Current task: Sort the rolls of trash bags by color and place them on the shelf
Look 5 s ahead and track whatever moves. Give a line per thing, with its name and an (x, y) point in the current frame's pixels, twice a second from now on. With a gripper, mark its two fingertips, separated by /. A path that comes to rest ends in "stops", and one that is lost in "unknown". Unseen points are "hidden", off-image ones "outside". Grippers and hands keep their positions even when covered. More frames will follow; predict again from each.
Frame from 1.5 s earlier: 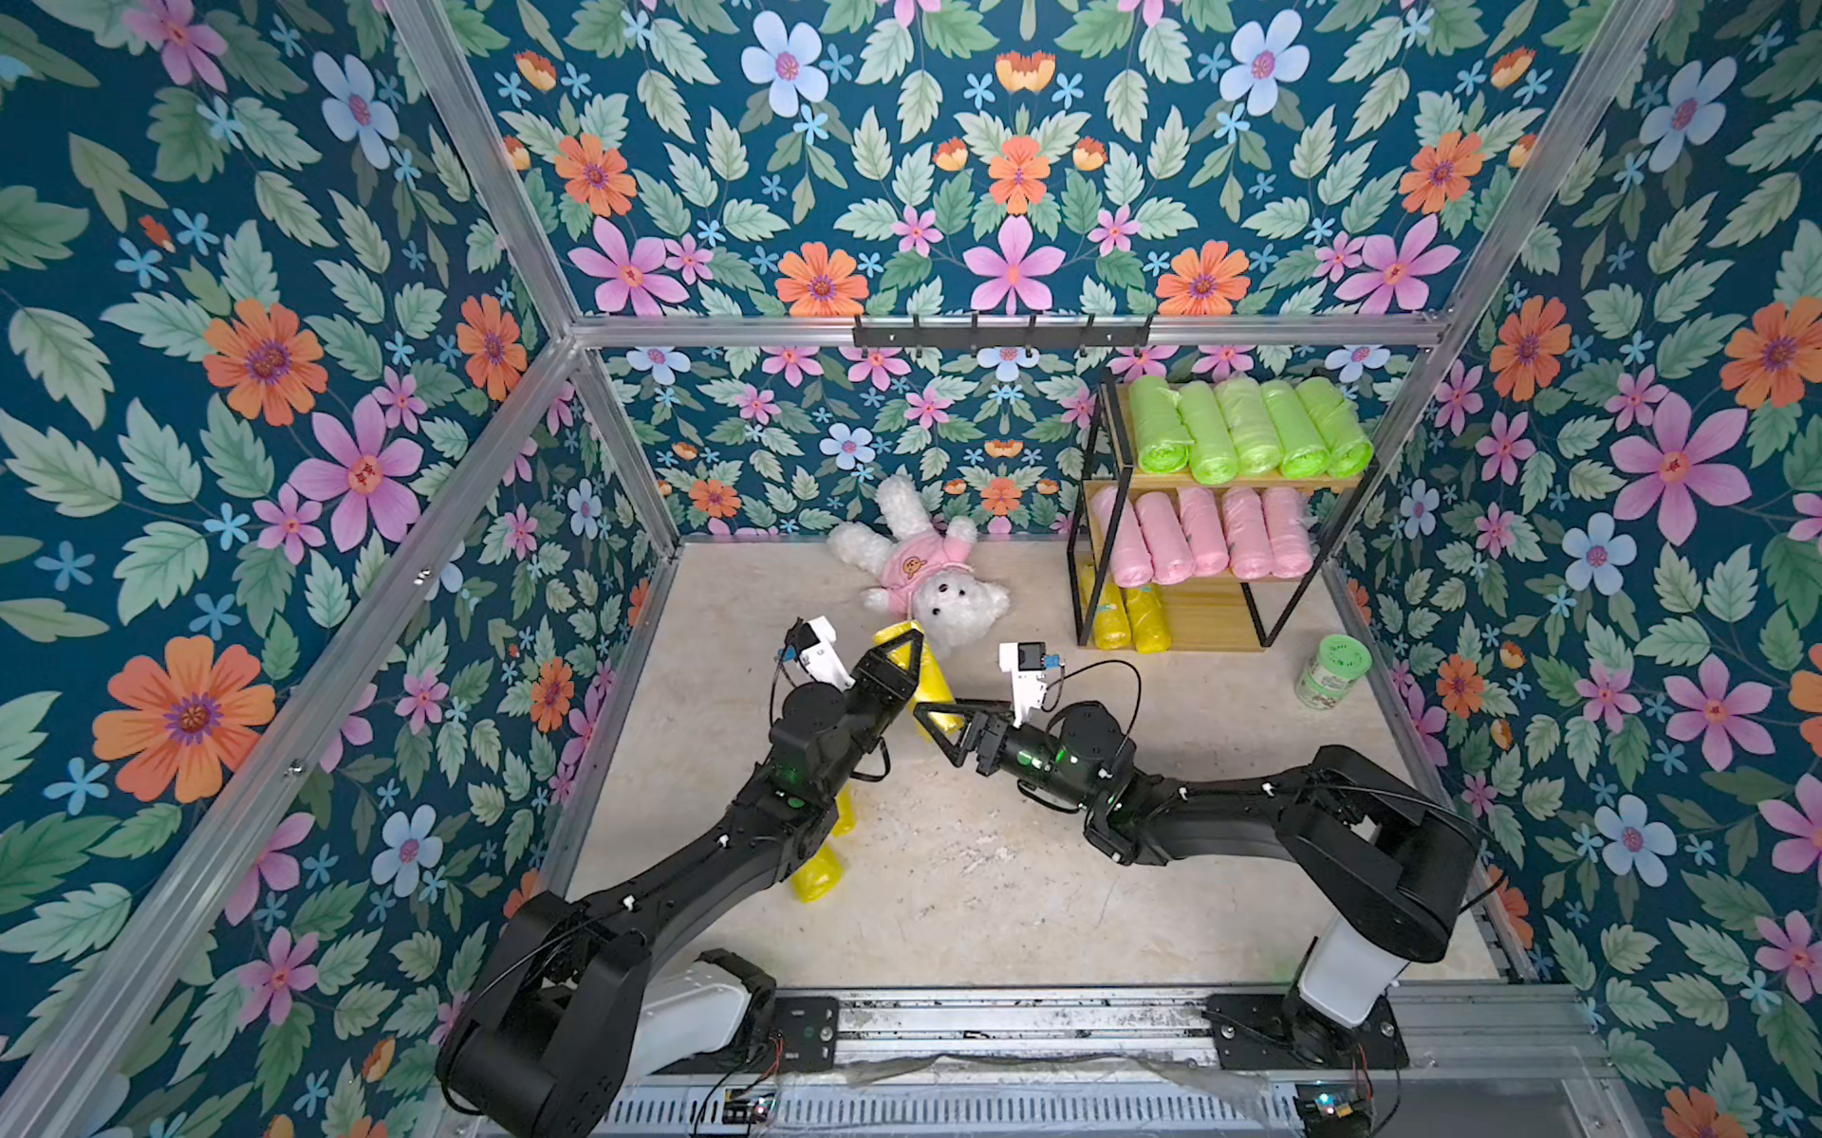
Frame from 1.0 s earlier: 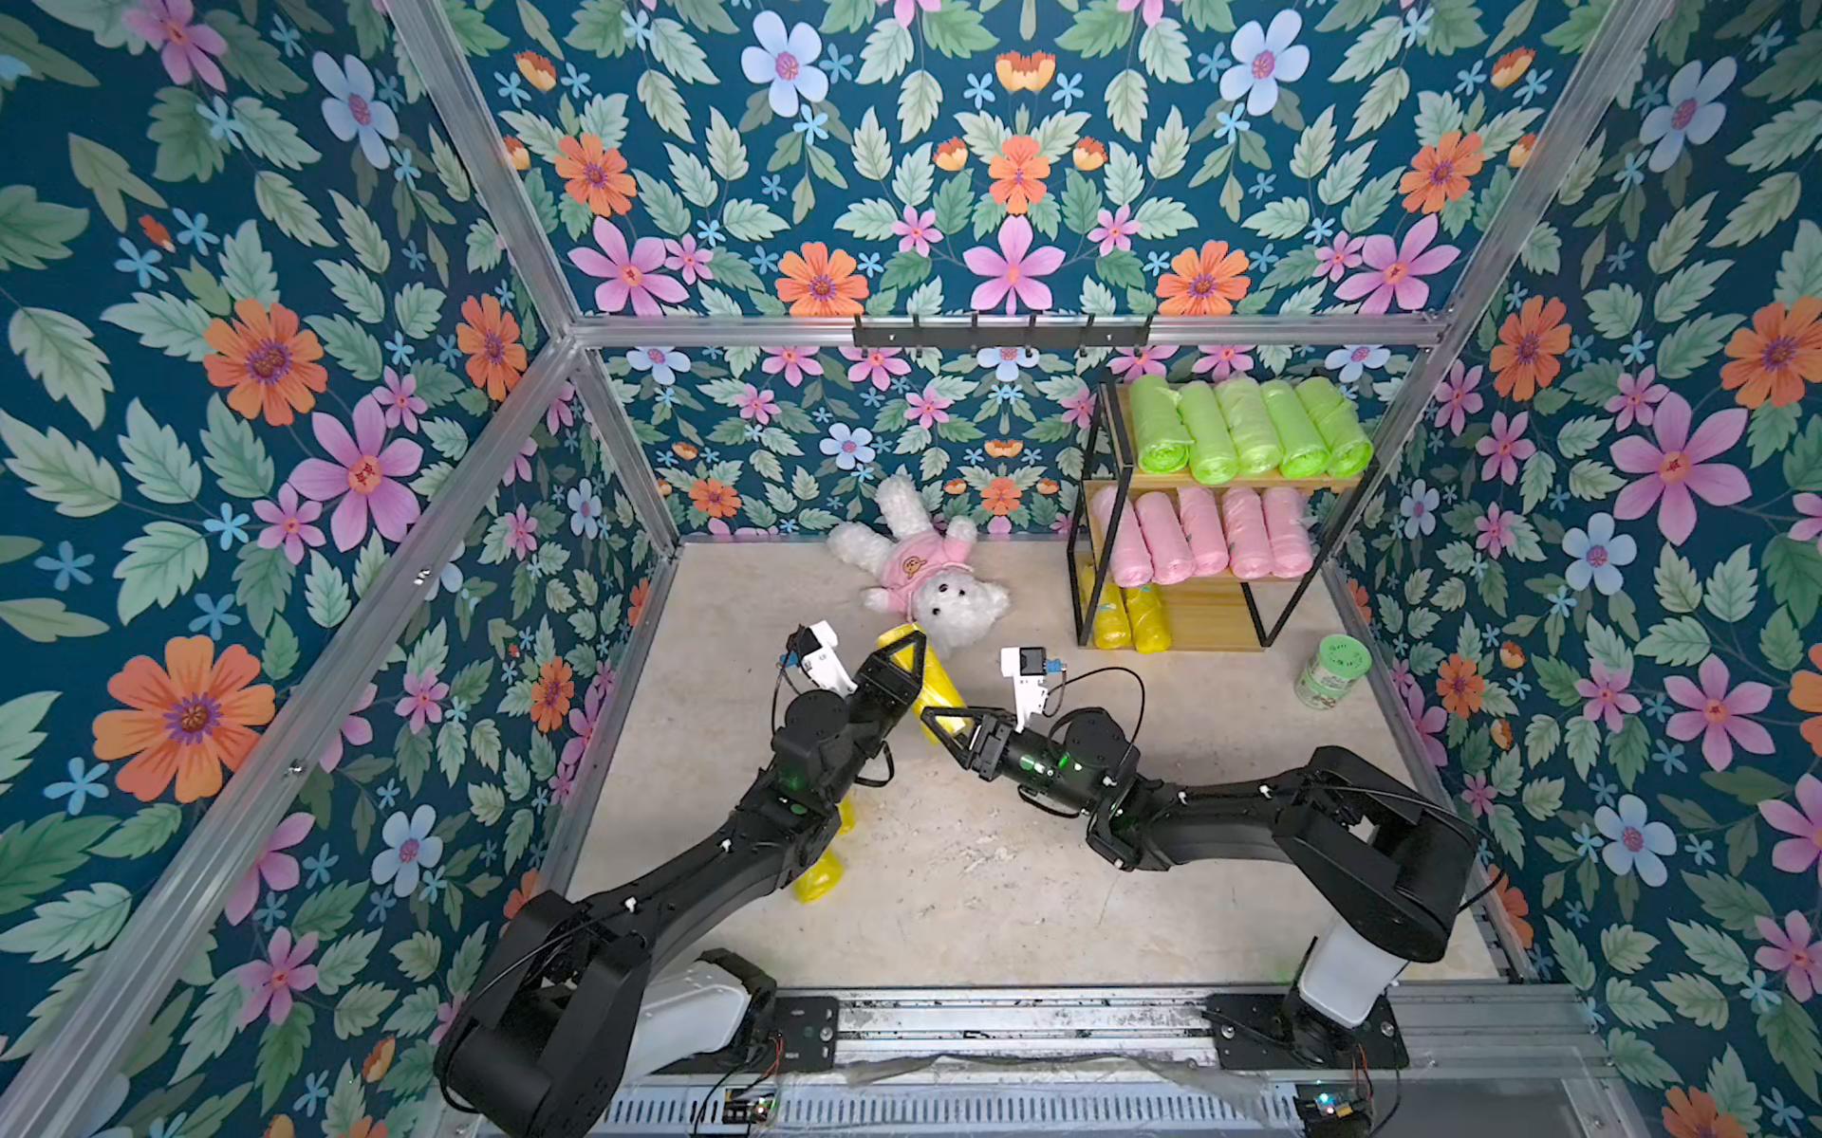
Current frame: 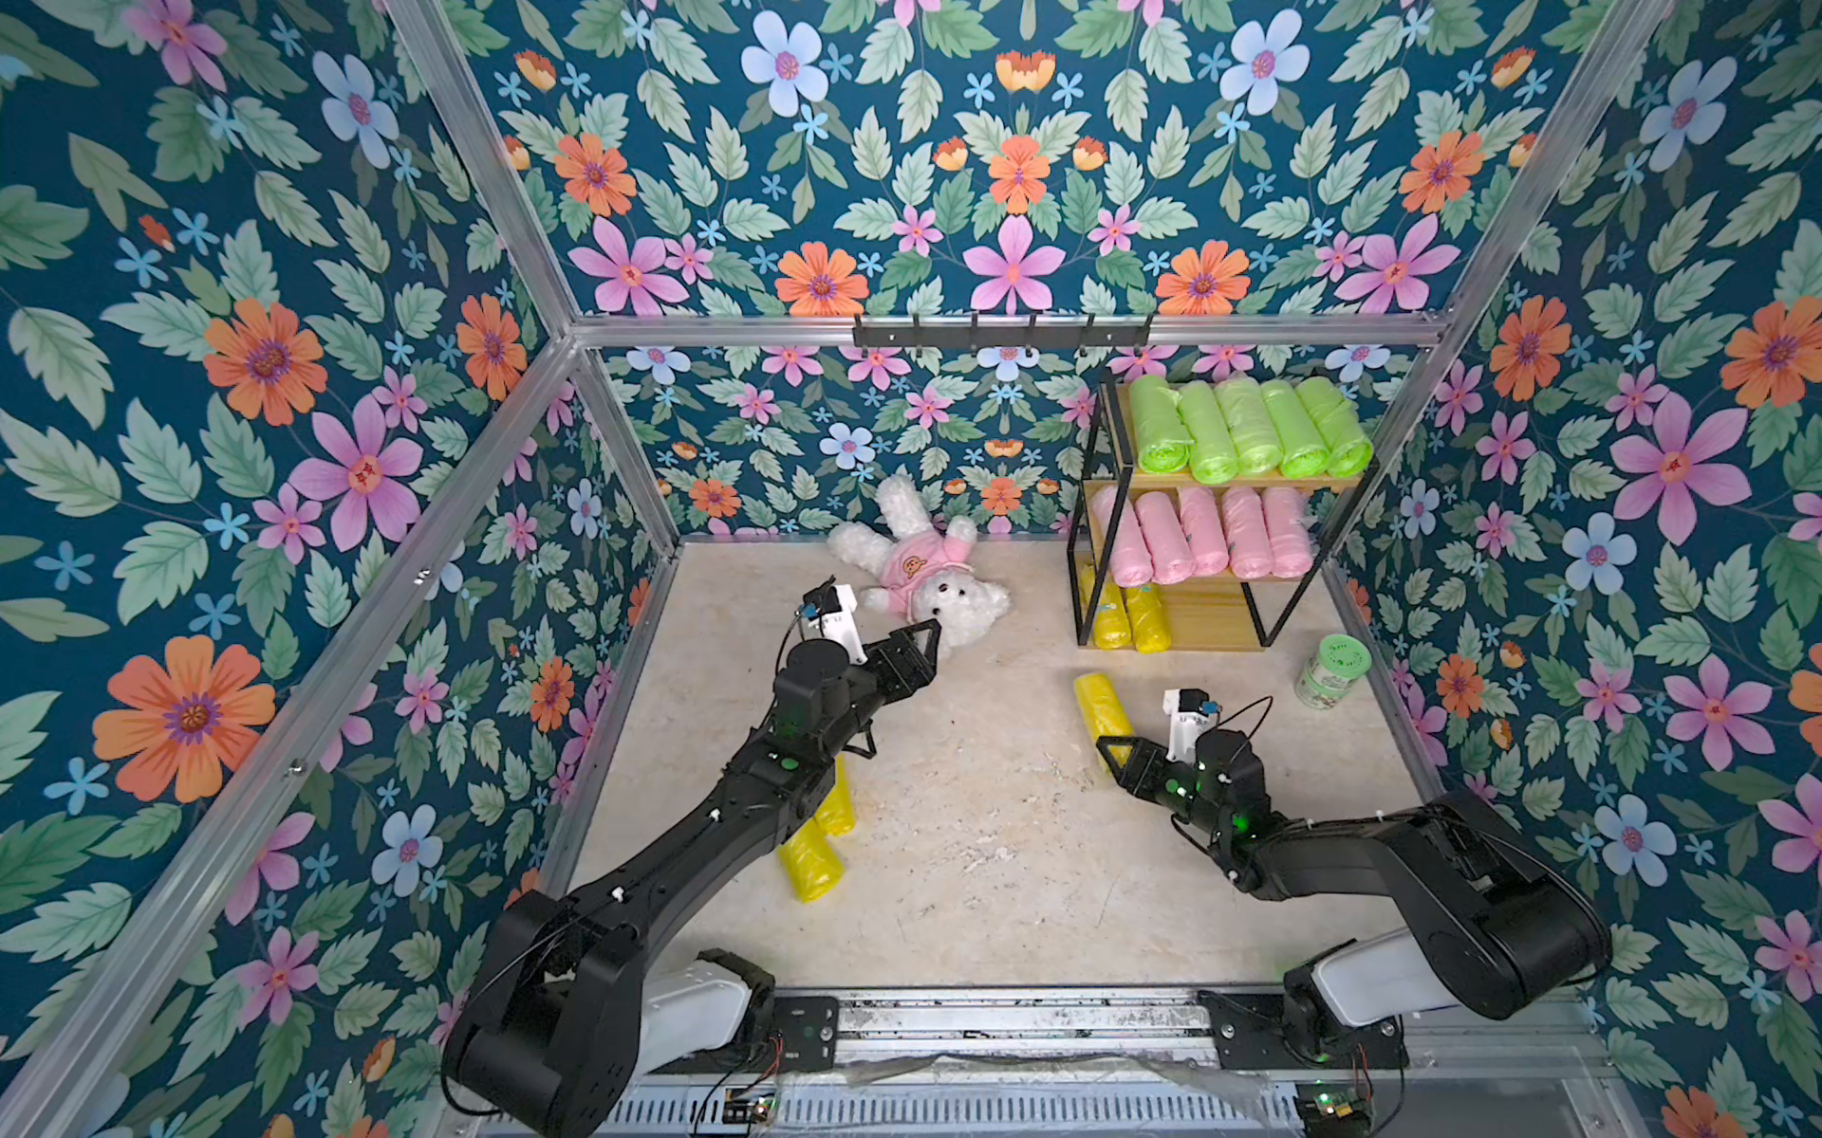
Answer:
yellow trash bag roll: (1104, 720) (1138, 686) (1172, 652) (1191, 623) (1187, 606) stops
left gripper: (920, 634)/(937, 620) (934, 638)/(953, 628) (948, 641)/(969, 636) (958, 642)/(980, 639) (959, 640)/(982, 637) (955, 642)/(978, 642) (954, 645)/(976, 645) (956, 646)/(979, 646) (957, 646)/(979, 646) (948, 658)/(969, 660) (906, 690)/(922, 702)
right gripper: (1096, 740)/(1122, 740) (1128, 705)/(1154, 705) (1160, 670)/(1187, 670) (1177, 642)/(1205, 642) (1173, 629)/(1201, 629) (1175, 631)/(1208, 629) (1183, 634)/(1212, 631) (1180, 628)/(1206, 625) stops

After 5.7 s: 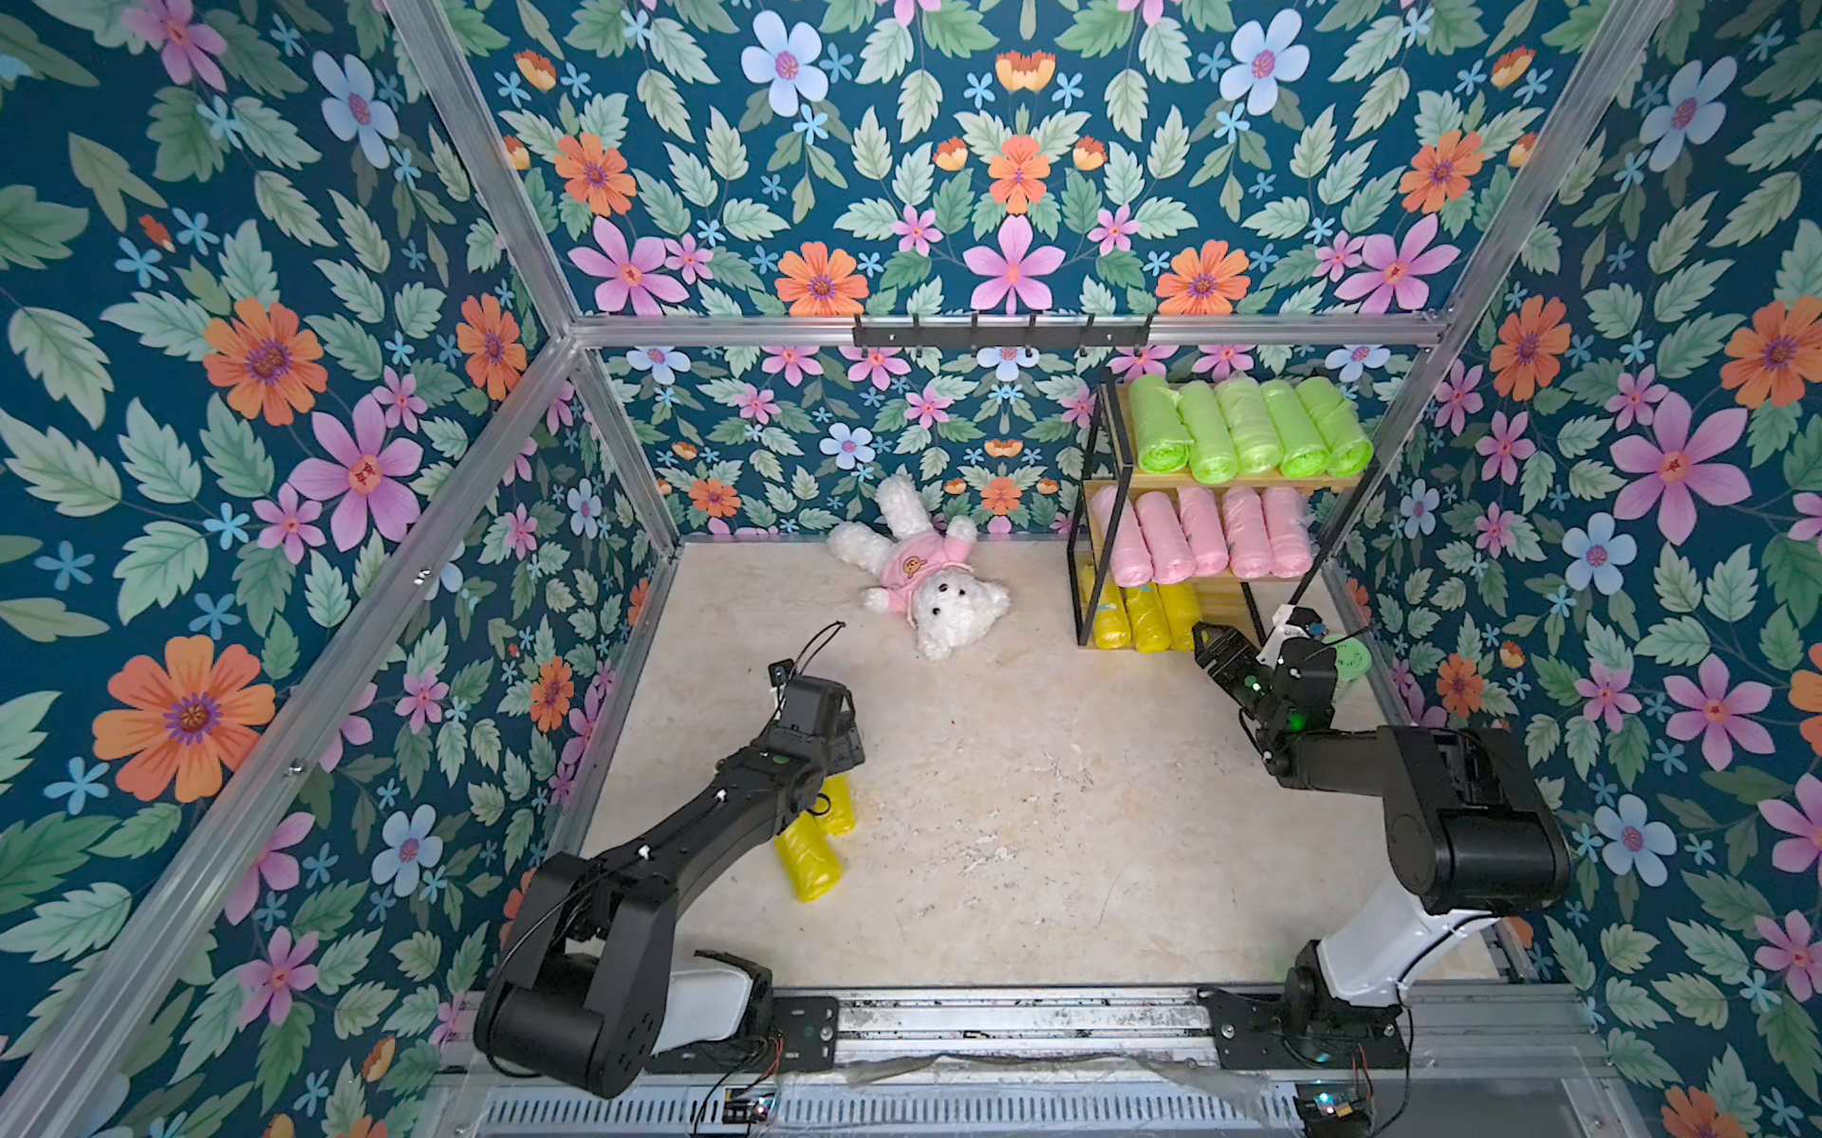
yellow trash bag roll: (834, 797) (866, 757) (898, 718) (931, 688) (943, 683) (979, 683) (1015, 683) (1101, 677) (1200, 670) (1260, 661) (1245, 635)
left gripper: (811, 774)/(860, 765) (846, 728)/(885, 718) (881, 682)/(910, 671) (914, 646)/(937, 634) (914, 640)/(936, 628) (915, 640)/(935, 627) (916, 640)/(934, 626) (949, 648)/(969, 640) (989, 658)/(1013, 657) (1011, 663)/(1036, 666) (1014, 663)/(1036, 669)
right gripper: (1193, 626)/(1218, 629) (1118, 651)/(1151, 652) (1044, 676)/(1083, 675) (959, 697)/(996, 703) (949, 704)/(977, 706) (980, 706)/(1008, 707) (1010, 708)/(1039, 708) (1091, 703)/(1121, 703) (1185, 695)/(1216, 695) (1243, 686)/(1274, 686) (1230, 659)/(1260, 656)

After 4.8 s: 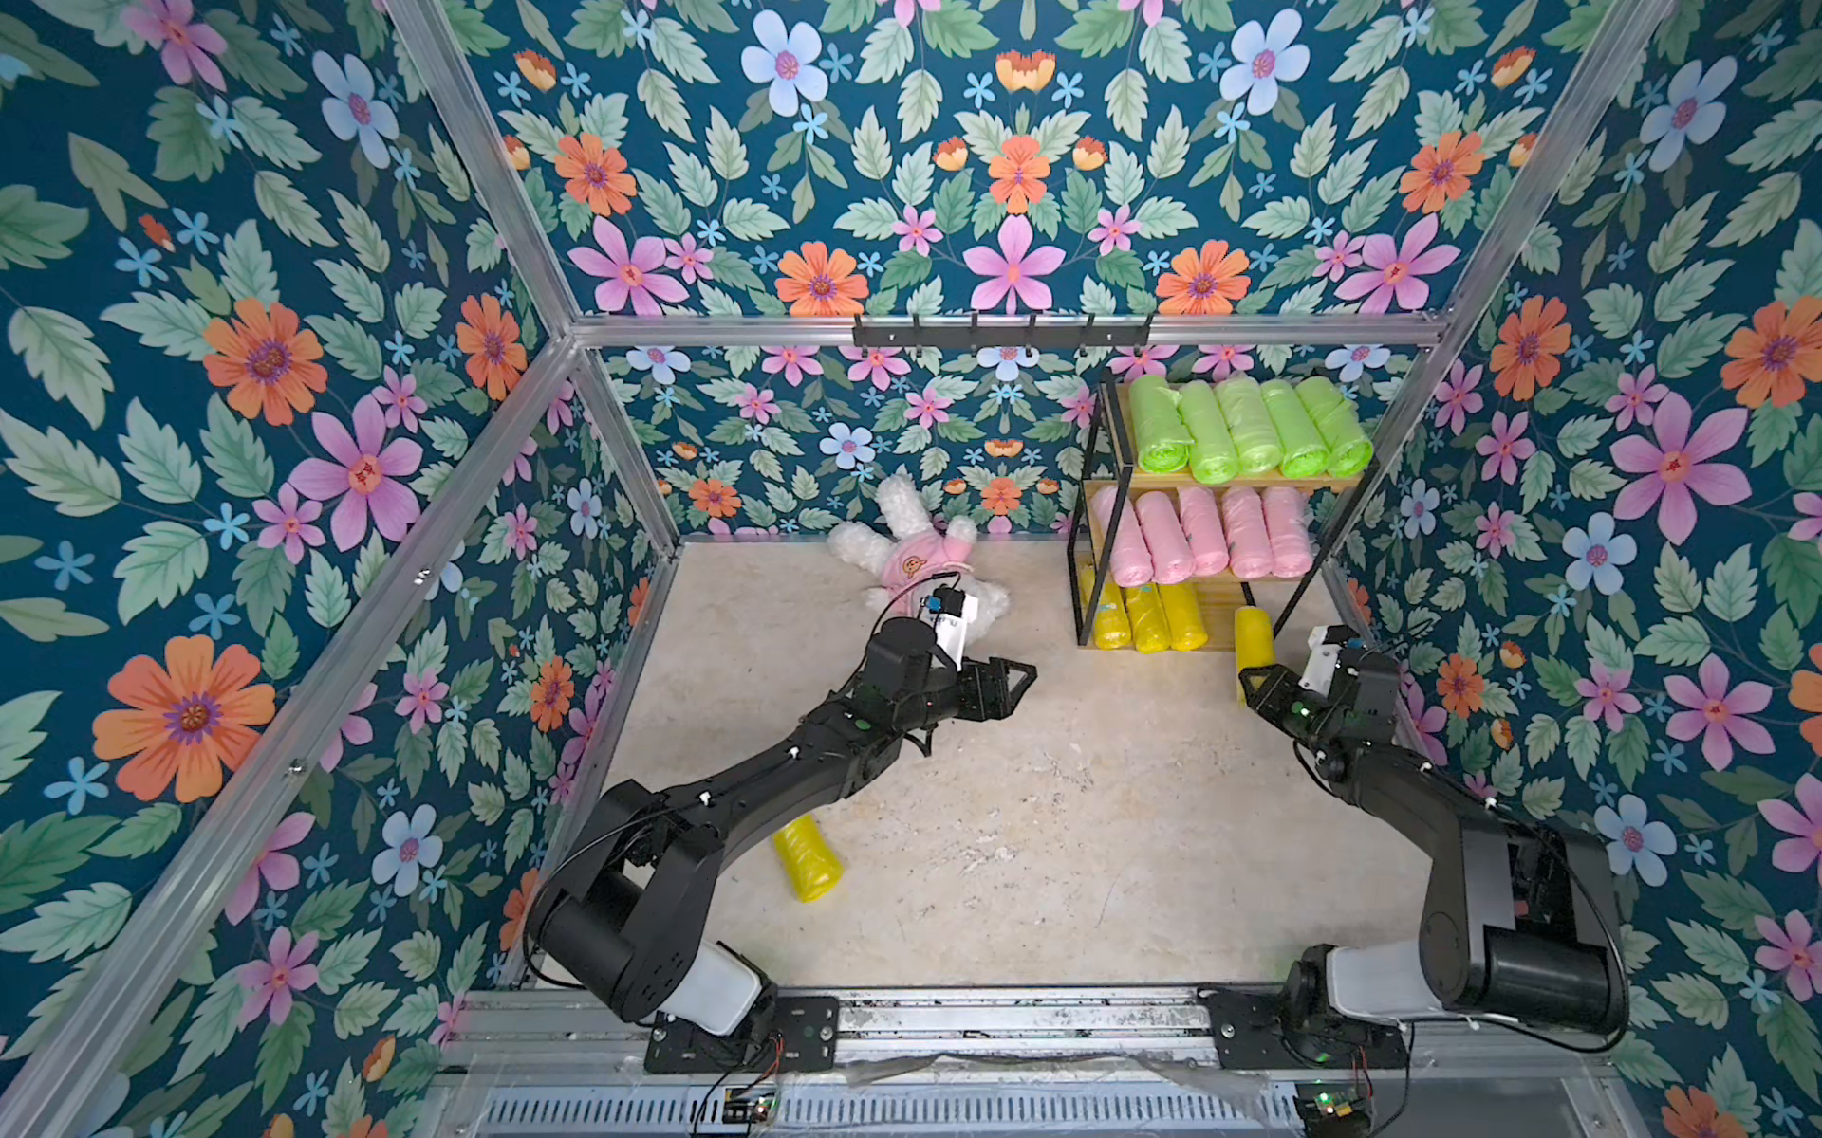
yellow trash bag roll: (1256, 646) (1230, 618) stops
left gripper: (1014, 663)/(1036, 669) (1014, 663)/(1036, 669) (1014, 663)/(1036, 669) (1014, 663)/(1036, 669) (1012, 666)/(1036, 672) (1014, 671)/(1039, 677) (1012, 671)/(1038, 677) (1011, 671)/(1037, 677) (1005, 677)/(1028, 686) (890, 709)/(906, 737) (797, 782)/(838, 780)
right gripper: (1238, 671)/(1270, 669) (1217, 642)/(1246, 637) (1208, 630)/(1238, 624) (1209, 634)/(1242, 625) (1215, 644)/(1249, 634) (1210, 649)/(1244, 643) (1212, 638)/(1245, 634) (1215, 628)/(1246, 625) (1213, 623)/(1244, 620) (1217, 634)/(1249, 638) (1163, 655)/(1196, 663)

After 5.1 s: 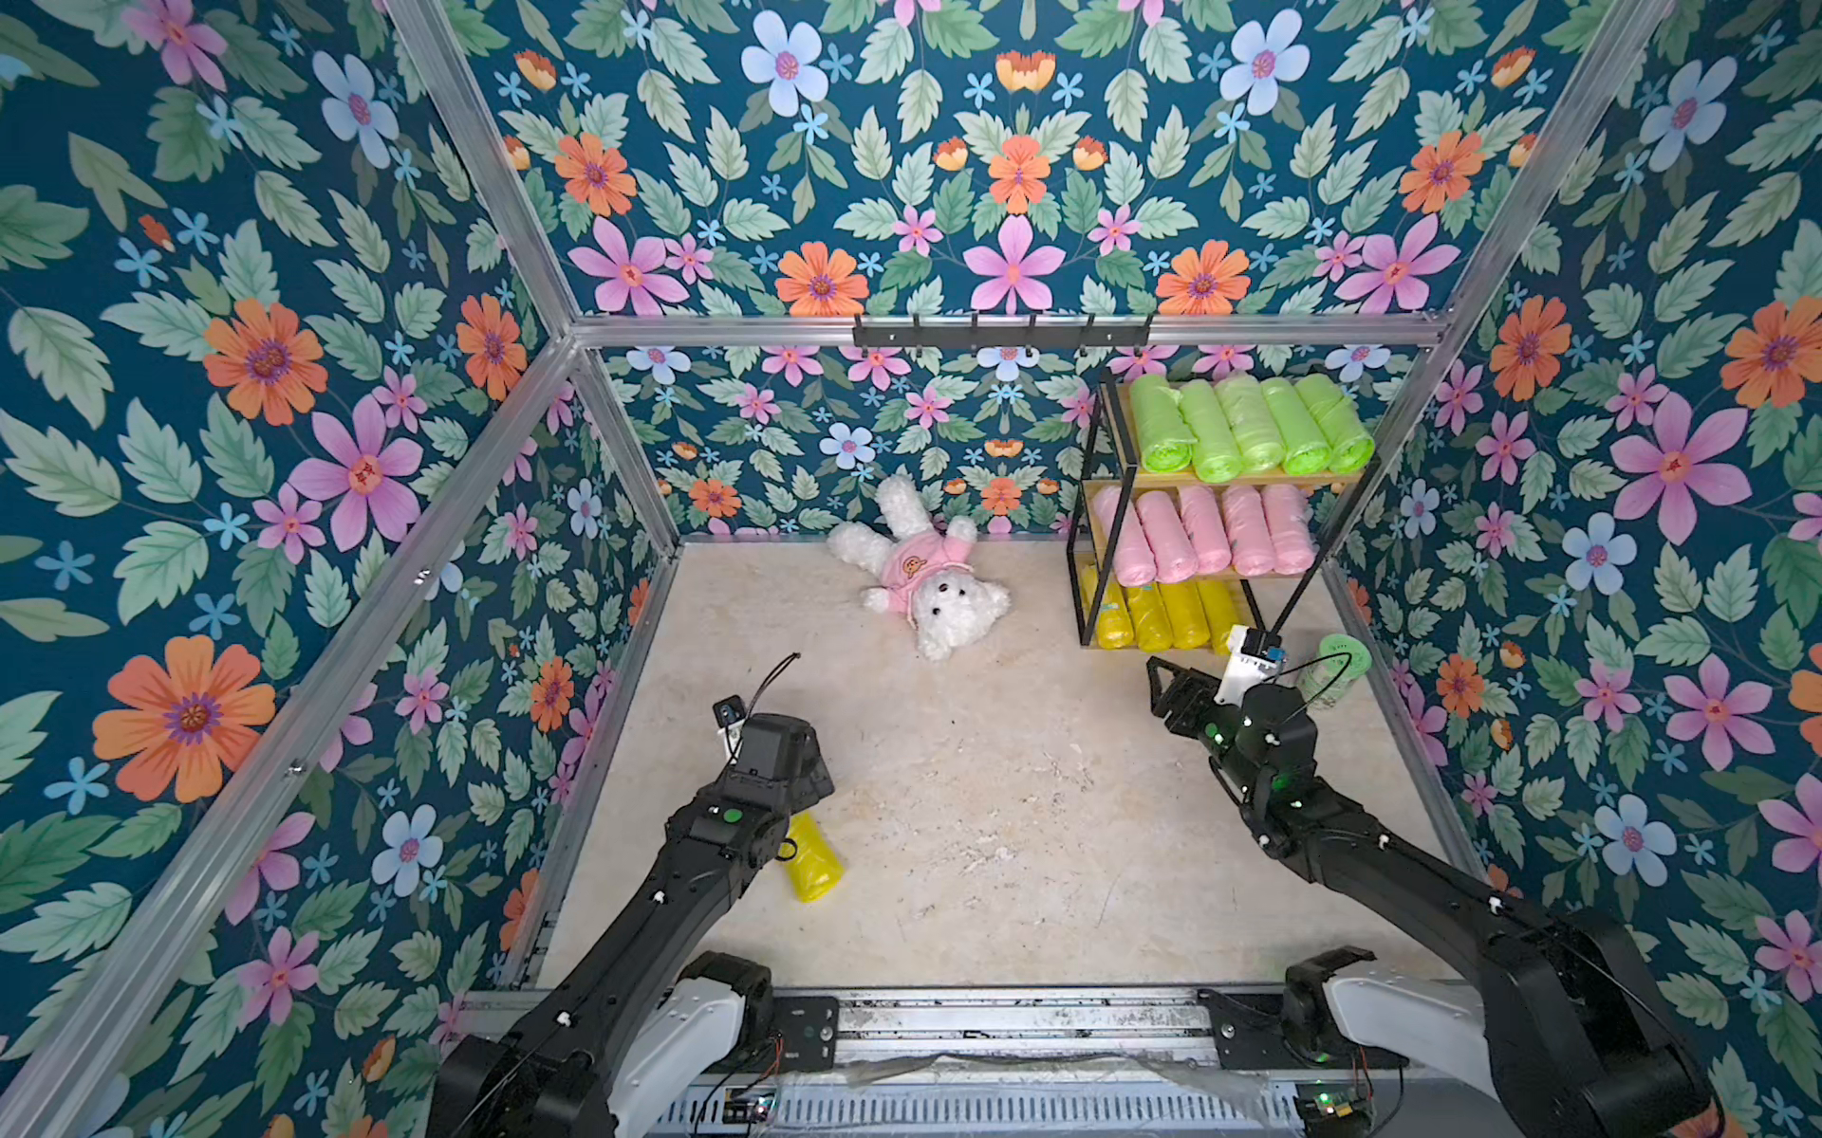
yellow trash bag roll: (806, 856) (806, 856) (826, 825) (928, 716) (974, 683) (974, 683) (1014, 683) (1158, 690) (1242, 650) (1256, 634) (1256, 627)
left gripper: (780, 799)/(828, 788) (777, 845)/(834, 822) (794, 814)/(840, 799) (906, 686)/(935, 676) (948, 643)/(971, 637) (948, 643)/(974, 634) (962, 640)/(985, 632) (967, 635)/(990, 629) (979, 639)/(1002, 638) stops
right gripper: (1147, 660)/(1181, 669) (1104, 686)/(1139, 694) (1079, 688)/(1116, 697) (998, 712)/(1038, 709) (971, 706)/(1005, 708) (971, 697)/(996, 703) (1011, 697)/(1036, 703) (1153, 699)/(1181, 703) (1234, 661)/(1260, 662) (1247, 646)/(1272, 646) (1247, 639)/(1272, 639)

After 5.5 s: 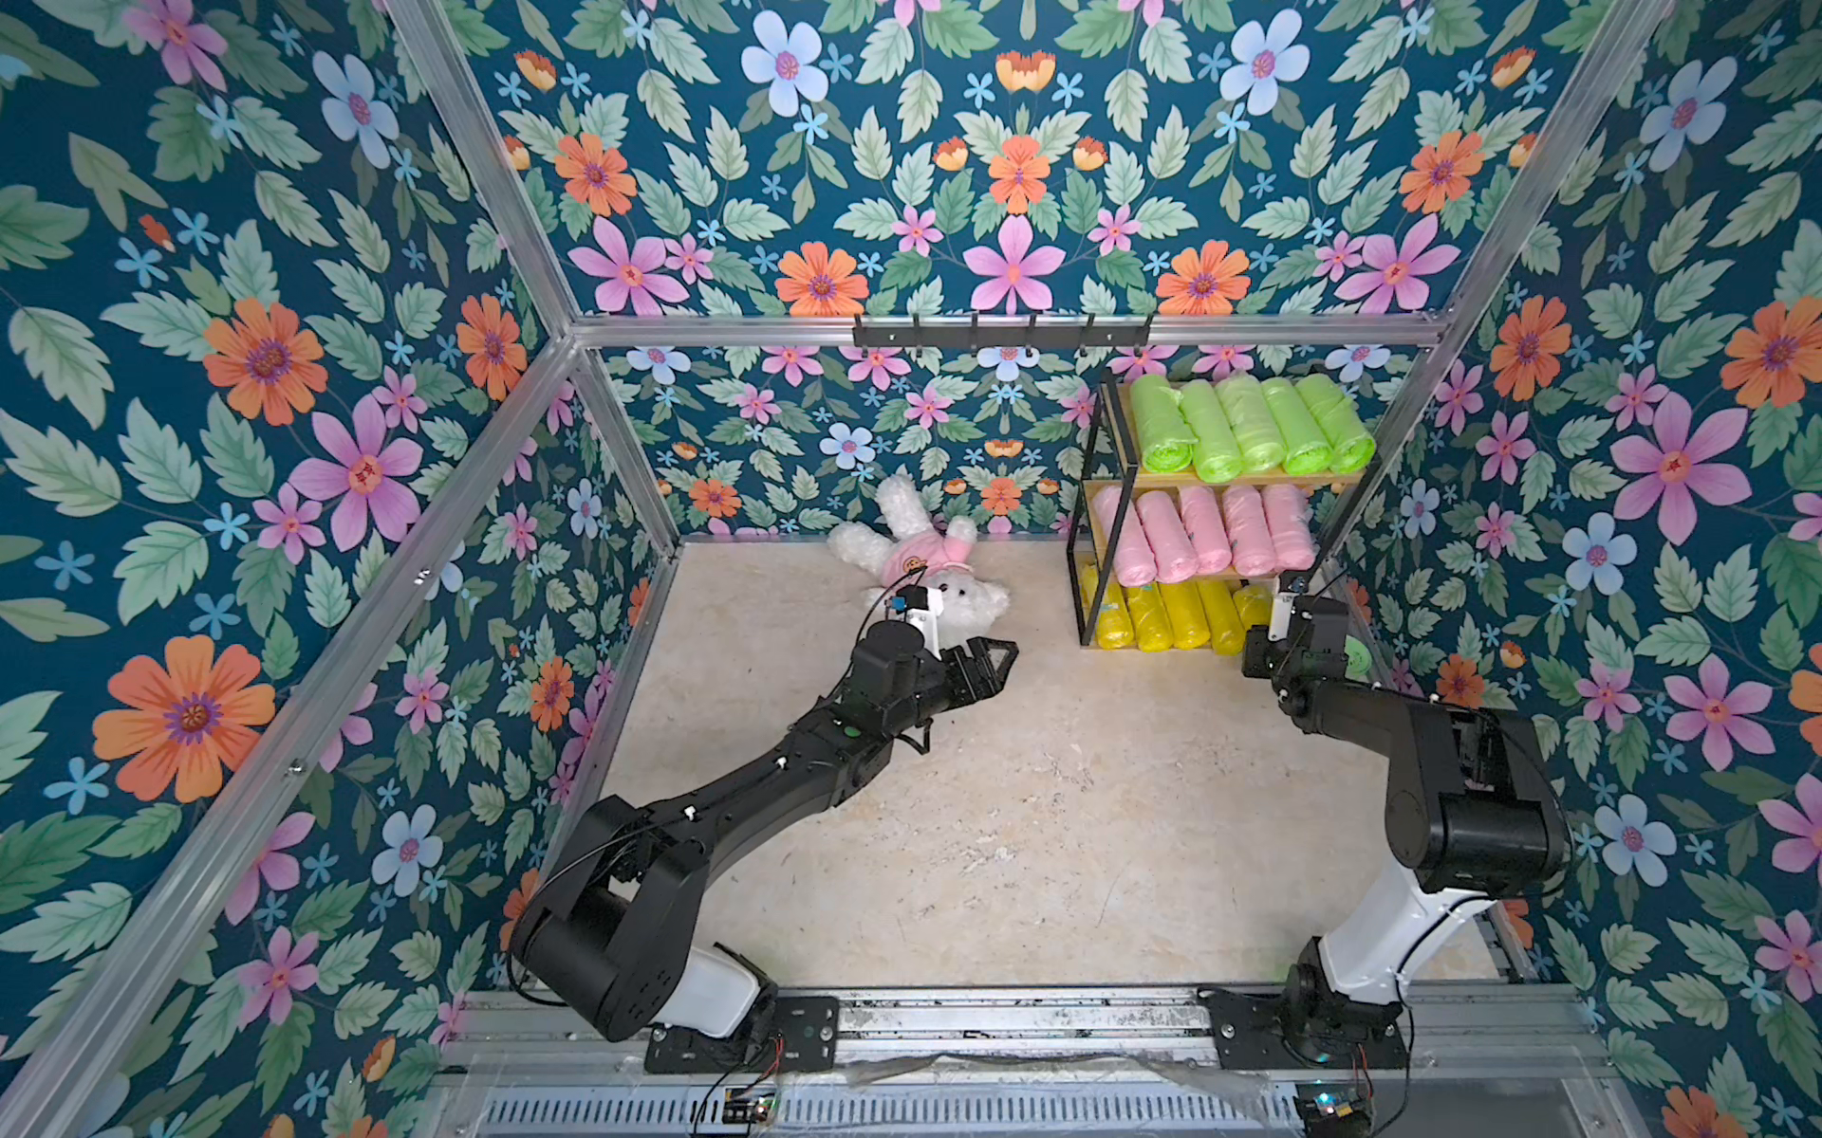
left gripper: (991, 643)/(1019, 646) (991, 643)/(1019, 646) (991, 643)/(1019, 646) (991, 643)/(1019, 646) (994, 643)/(1019, 649) (994, 645)/(1021, 649) (994, 646)/(1022, 650) (994, 646)/(1022, 652) (970, 642)/(994, 645) (890, 645)/(922, 642) (794, 671)/(858, 663)
right gripper: (1247, 632)/(1272, 632) (1240, 629)/(1269, 628) (1238, 629)/(1267, 626) (1241, 629)/(1270, 629) (1250, 632)/(1275, 634) (1240, 640)/(1265, 632) (1235, 635)/(1260, 624) (1233, 620)/(1258, 609) (1235, 617)/(1262, 609) (1240, 632)/(1277, 631) (1250, 667)/(1310, 673)

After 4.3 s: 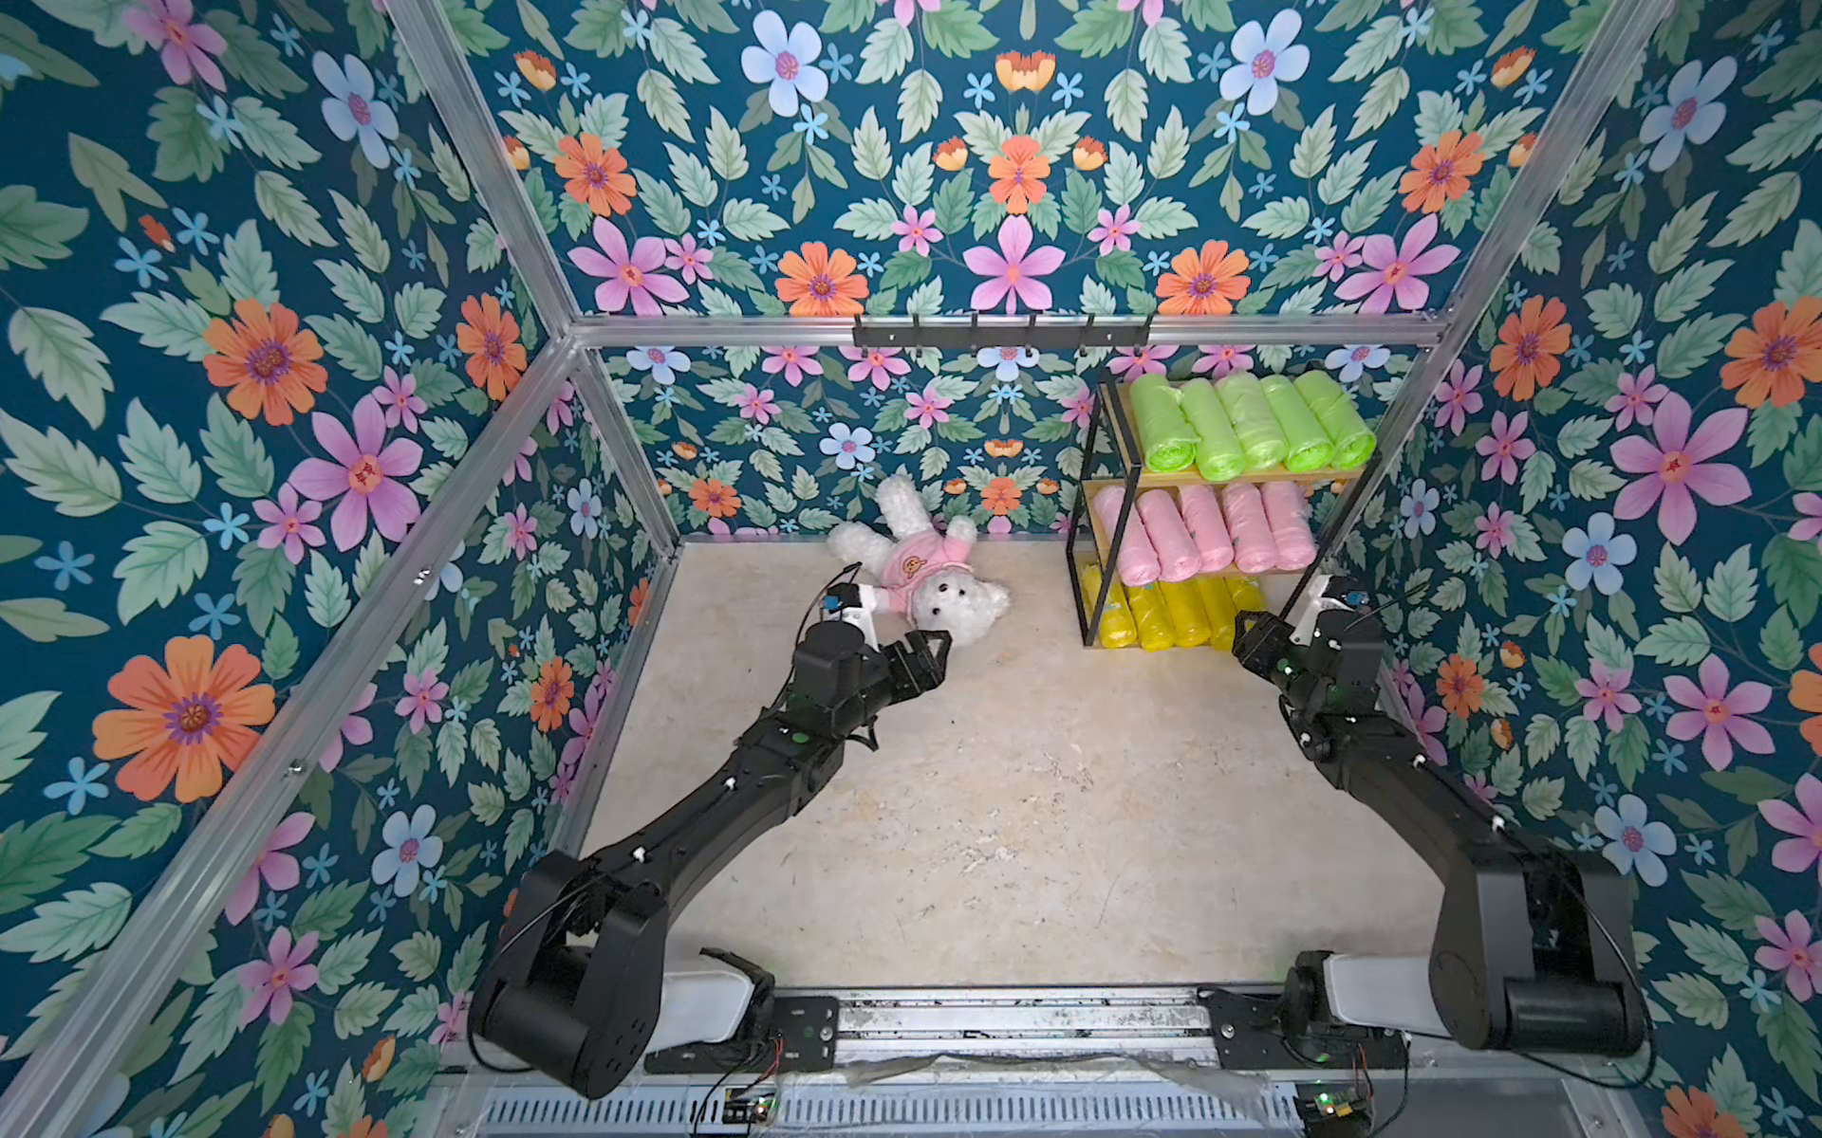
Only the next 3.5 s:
left gripper: (928, 634)/(948, 634) (832, 661)/(884, 655) (736, 687)/(820, 675) (697, 699)/(787, 683) stops
right gripper: (1235, 617)/(1264, 615) (1246, 653)/(1297, 656) (1257, 688)/(1330, 698) (1259, 701)/(1344, 711) (1260, 690)/(1344, 702) stops

